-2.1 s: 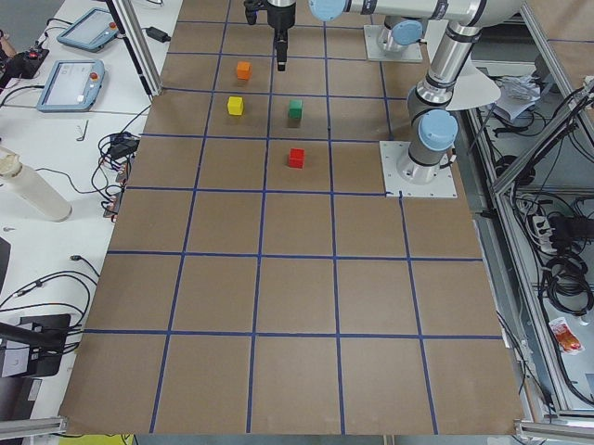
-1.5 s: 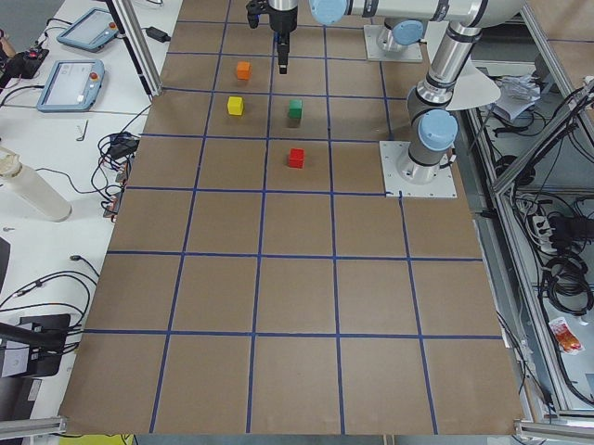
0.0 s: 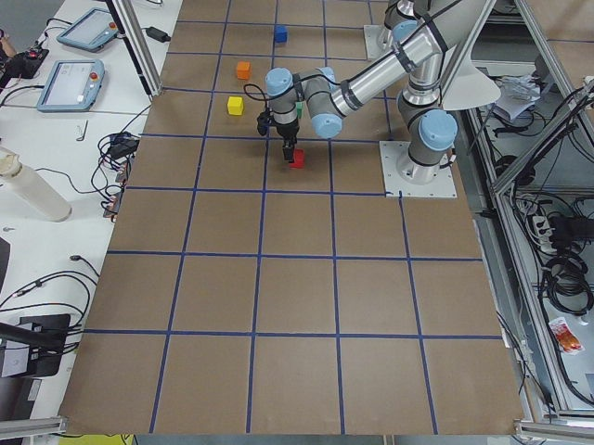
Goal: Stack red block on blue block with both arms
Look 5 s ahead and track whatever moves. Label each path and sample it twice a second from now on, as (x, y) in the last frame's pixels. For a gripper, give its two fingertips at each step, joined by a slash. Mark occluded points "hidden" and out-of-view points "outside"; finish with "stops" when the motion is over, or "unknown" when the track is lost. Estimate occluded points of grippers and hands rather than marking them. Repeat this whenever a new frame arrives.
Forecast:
red block: (296, 159) (296, 159) (283, 133) (268, 104) (267, 99) (267, 94) stops
robot's left gripper: (292, 164)/(295, 146) (294, 167)/(296, 155) (280, 146)/(282, 135) (265, 107)/(266, 97) (266, 96)/(266, 87) (267, 98)/(266, 88) (259, 93)/(258, 76) (257, 93)/(259, 74) (274, 78)/(277, 59) stops
robot's right gripper: outside outside outside (294, 0)/outside (294, 0)/outside outside (293, 0)/outside (292, 2)/outside (286, 10)/outside (267, 23)/(267, 11) (264, 55)/(261, 42)

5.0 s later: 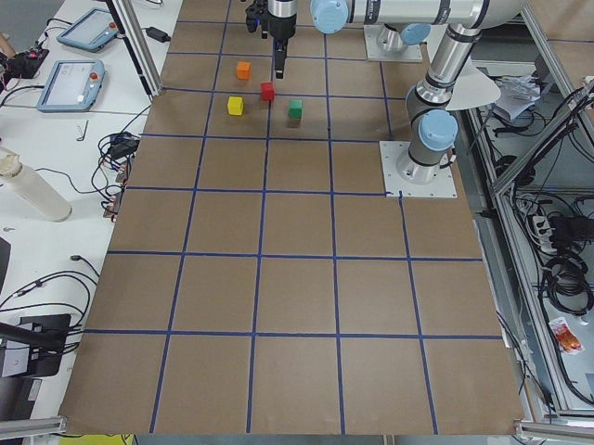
red block: (267, 92) (267, 92) (267, 92) (267, 92) (267, 92) (267, 91) (268, 80) hidden hidden hidden hidden
robot's right gripper: (264, 53)/(261, 40) (267, 76)/(264, 62) (267, 87)/(264, 73) (268, 93)/(265, 80) (269, 98)/(266, 84) (271, 99)/(268, 88) (271, 92)/(269, 84) (271, 61)/(271, 52) (275, 33)/(275, 25) (278, 26)/(277, 18) (281, 24)/(278, 17)

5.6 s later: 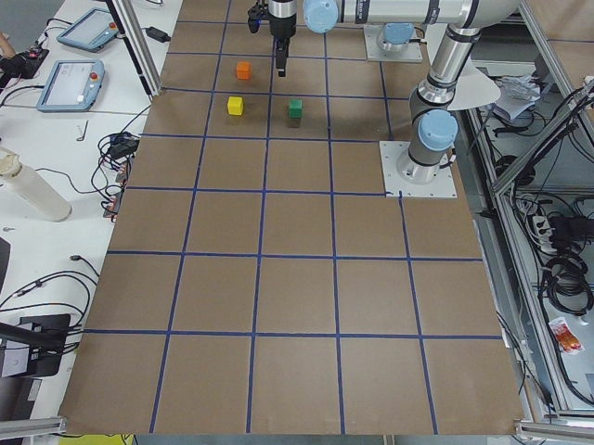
robot's right gripper: (283, 25)/(280, 18) (279, 26)/(277, 19) (280, 26)/(277, 19) (281, 26)/(278, 19) (281, 27)/(278, 20) (283, 29)/(280, 22) (283, 29)/(280, 20) (282, 24)/(278, 12) (279, 7)/outside outside outside

